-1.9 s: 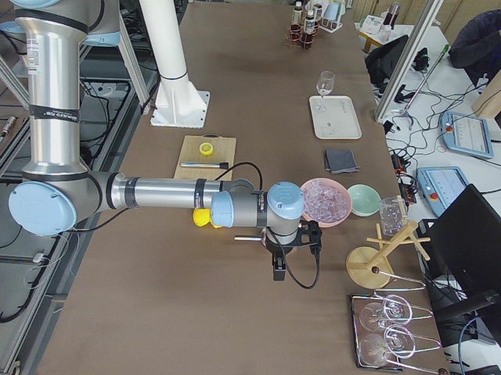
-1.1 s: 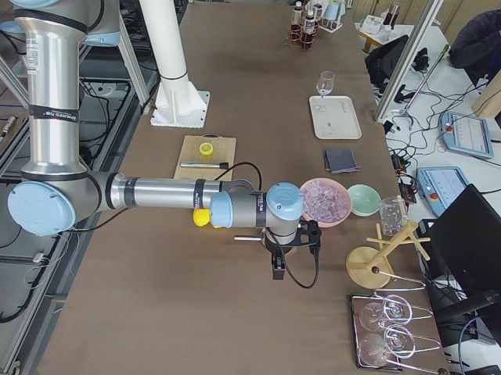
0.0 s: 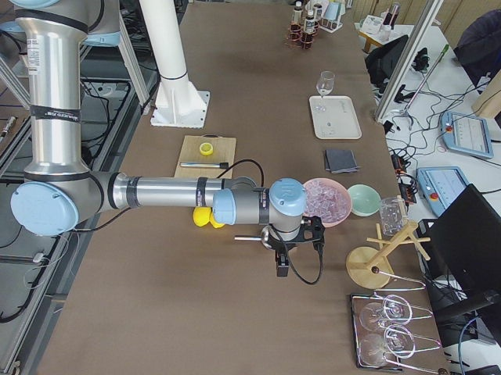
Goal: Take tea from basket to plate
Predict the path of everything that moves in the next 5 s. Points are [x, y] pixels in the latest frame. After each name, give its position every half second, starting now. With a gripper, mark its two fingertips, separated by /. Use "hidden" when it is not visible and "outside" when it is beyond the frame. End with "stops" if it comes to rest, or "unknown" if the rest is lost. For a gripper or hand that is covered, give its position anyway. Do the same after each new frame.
robot's right gripper: [279, 244]/[280, 271] [284, 236]/[287, 263] [294, 223]/[299, 249] [301, 212]/[309, 237] [305, 190]/[316, 212] [301, 167]/[312, 188] [303, 145]/[316, 163] [303, 133]/[316, 149] [300, 121]/[314, 136] [297, 116]/[311, 132] [292, 113]/[306, 128]

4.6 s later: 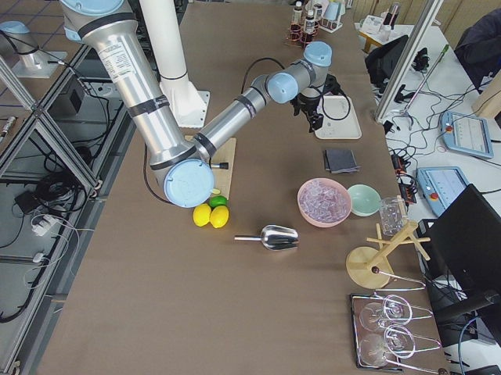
tea bottle with white cap: [308, 30] [307, 30] [306, 30] [305, 31] [299, 41] [293, 52] [291, 60] [293, 66] [294, 73] [291, 80] [288, 86]
copper wire basket: [302, 30] [301, 29] [300, 29] [299, 29] [292, 38] [284, 47] [282, 55] [282, 63] [283, 70] [280, 75] [277, 80]
tea bottle with white cap: [296, 23] [295, 22] [293, 22] [292, 22] [285, 31] [277, 40] [275, 49] [275, 56] [275, 64] [272, 69] [270, 74]
tea bottle with white cap: [315, 17] [314, 17] [312, 16] [310, 16] [303, 25] [297, 34] [294, 42] [294, 49] [294, 57] [290, 61] [287, 65]
robot's left gripper: outside outside outside outside outside [292, 5]/[296, 5] [289, 11]/[294, 11] [290, 19]/[295, 19] [289, 29]/[293, 29] [293, 34]/[298, 34] [280, 44]/[285, 44]
robot's right gripper: [296, 116]/[311, 131] [292, 113]/[306, 129] [288, 121]/[302, 137] [287, 123]/[300, 139] [286, 124]/[299, 140] [285, 125]/[299, 141] [285, 125]/[299, 141] stops

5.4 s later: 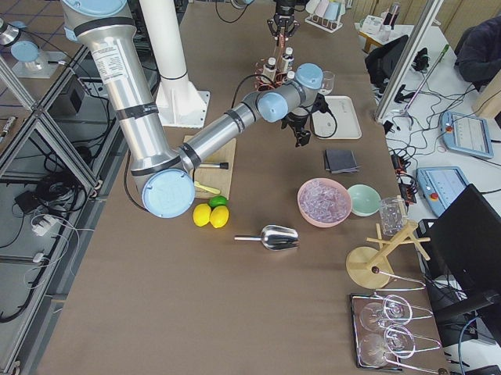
copper wire basket: [275, 84] [271, 86] [269, 88] [270, 90] [271, 92] stops
tea bottle with white cap: [268, 78] [264, 80] [261, 82] [263, 84] [264, 86] [264, 88] stops
robot's left gripper: [278, 46]/[282, 46] [276, 49]/[280, 49] [273, 52]/[278, 52] [272, 48]/[276, 49] [275, 56]/[279, 57] [276, 59]/[281, 59] [274, 57]/[279, 58] stops
robot's right gripper: [284, 129]/[297, 145] [283, 129]/[297, 146] [283, 131]/[296, 147] [283, 131]/[296, 148] [283, 132]/[296, 148] [285, 130]/[298, 146] [289, 117]/[303, 132] [299, 100]/[314, 114] [291, 80]/[305, 93] [287, 69]/[300, 81] [281, 73]/[294, 85]

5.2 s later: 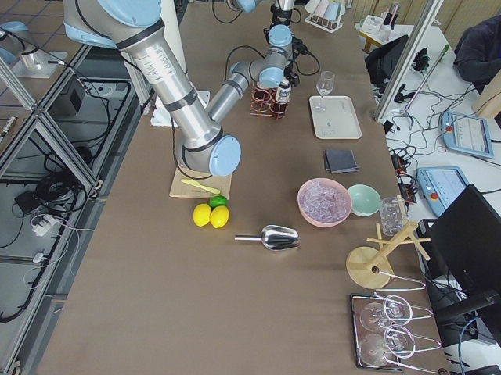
tea bottle with white cap: [282, 99] [281, 99] [281, 99] [281, 99] [280, 99] [280, 97] [279, 95] [279, 90] [280, 84] [289, 80] [303, 81]
robot's right gripper: [279, 74]/[292, 86] [278, 77]/[290, 87] [281, 79]/[289, 85] [281, 80]/[289, 85] [281, 80]/[288, 85] [281, 80]/[286, 84] [279, 76]/[285, 80] [278, 72]/[284, 76] [281, 66]/[287, 71] [289, 59]/[295, 63] [308, 56]/[315, 61]

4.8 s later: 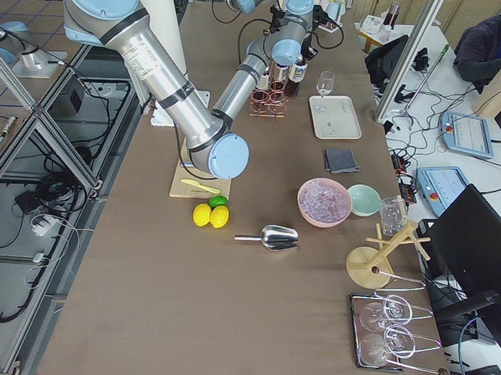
tea bottle with white cap: [296, 77] [318, 88] [340, 98] [353, 105] [350, 105] [347, 106] [345, 108] stops
copper wire basket: [269, 95] [275, 87] [280, 80] [284, 71] [285, 59] [286, 49] [286, 41] [286, 33] [292, 29] [298, 26] [304, 28]
tea bottle with white cap: [261, 88] [266, 80] [271, 71] [275, 62] [277, 50] [278, 41] [280, 33] [281, 26] [285, 23] [291, 21] [296, 23]
tea bottle with white cap: [279, 80] [283, 72] [288, 63] [292, 54] [294, 43] [296, 35] [297, 29] [298, 23] [302, 20] [307, 17] [312, 19]
robot's left gripper: [271, 55]/[276, 56] [273, 54]/[277, 54] [280, 43]/[285, 43] [284, 27]/[289, 27] [286, 16]/[290, 17] [289, 2]/[293, 3] outside outside outside outside outside
robot's right gripper: [299, 55]/[305, 60] [331, 66]/[337, 70] [357, 78]/[364, 82] [354, 83]/[360, 87] [351, 87]/[357, 91] [349, 87]/[354, 91] [348, 89]/[352, 93] [347, 90]/[352, 94] [346, 91]/[351, 96] [343, 89]/[350, 95] [339, 83]/[352, 95]

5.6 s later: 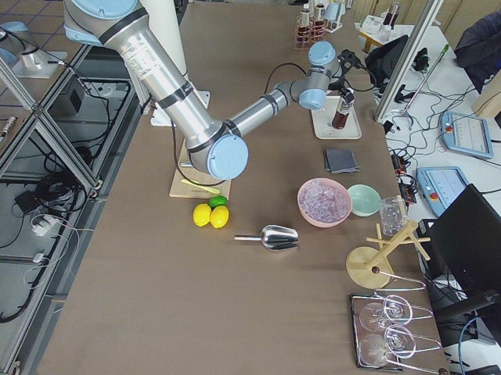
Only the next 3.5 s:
robot's right gripper: [334, 88]/[348, 101] [329, 98]/[342, 113] [312, 147]/[320, 167] [291, 212]/[295, 237] [274, 243]/[277, 271] stops

